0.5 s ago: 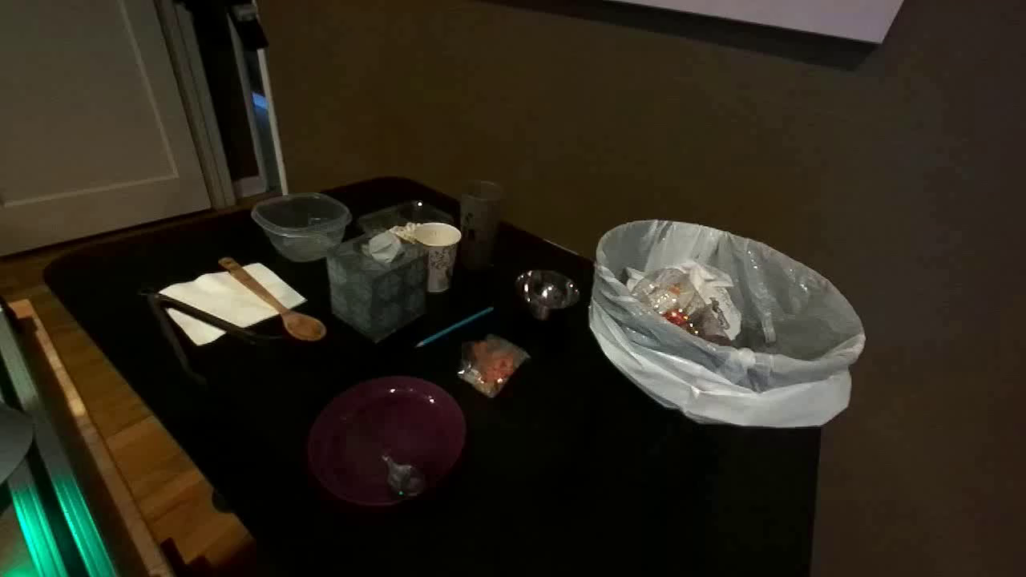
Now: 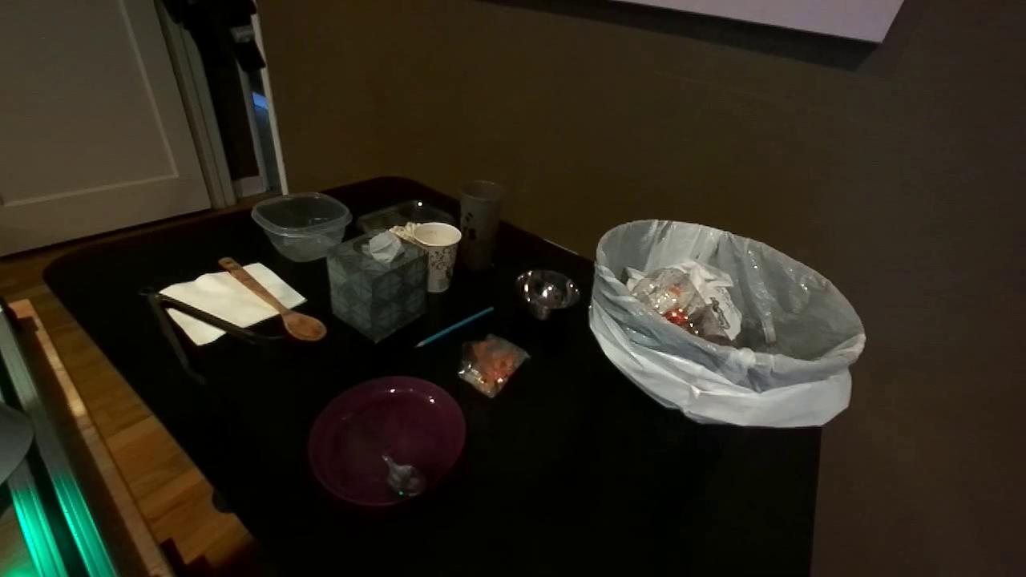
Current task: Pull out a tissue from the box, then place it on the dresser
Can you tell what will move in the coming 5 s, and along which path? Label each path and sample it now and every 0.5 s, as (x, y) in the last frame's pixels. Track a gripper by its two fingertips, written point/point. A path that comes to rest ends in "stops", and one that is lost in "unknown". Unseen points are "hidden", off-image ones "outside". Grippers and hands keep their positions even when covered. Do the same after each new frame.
white tissue: (383, 247) (383, 247) (383, 247) (383, 247) (383, 247) (383, 247) (383, 247) (383, 247) (382, 247) (384, 239) (386, 226)
gripper: (258, 70)/(224, 68) (286, 84)/(253, 77) (342, 145)/(302, 136) (358, 159)/(317, 150) (388, 176)/(348, 163) (396, 210)/(357, 194) (404, 227)/(368, 210) (408, 235)/(373, 217) (401, 243)/(375, 227) (398, 238)/(390, 234) (402, 219)/(402, 219)

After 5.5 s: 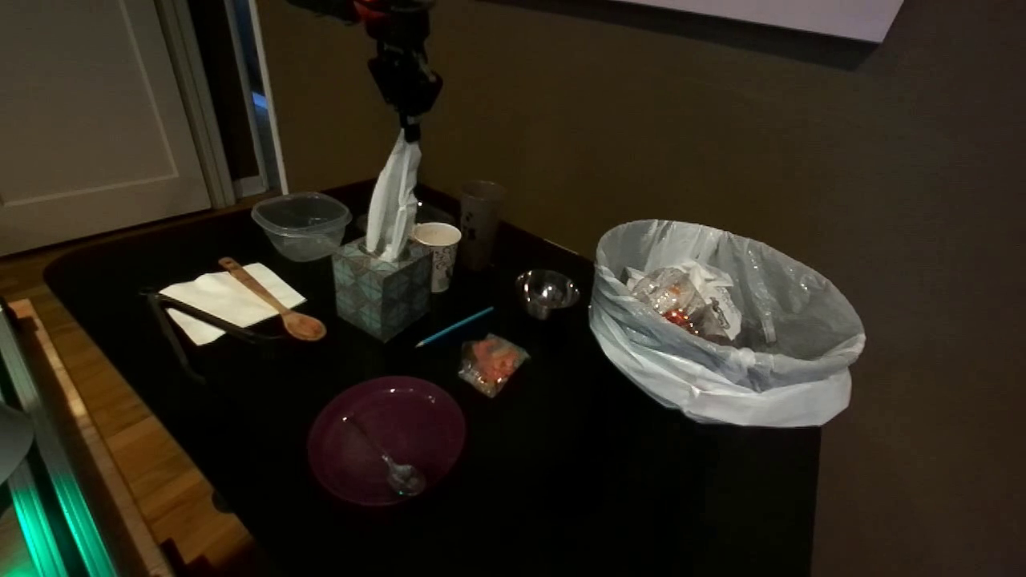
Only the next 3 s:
white tissue: (393, 199) (410, 165) (437, 184) (456, 266) (475, 348) (460, 346) (459, 346)
gripper: (413, 140)/(413, 140) (425, 76)/(425, 76) (465, 61)/(465, 61) (486, 77)/(486, 77) (493, 89)/(485, 78) (483, 82)/(462, 59) (402, 88)/(373, 65)

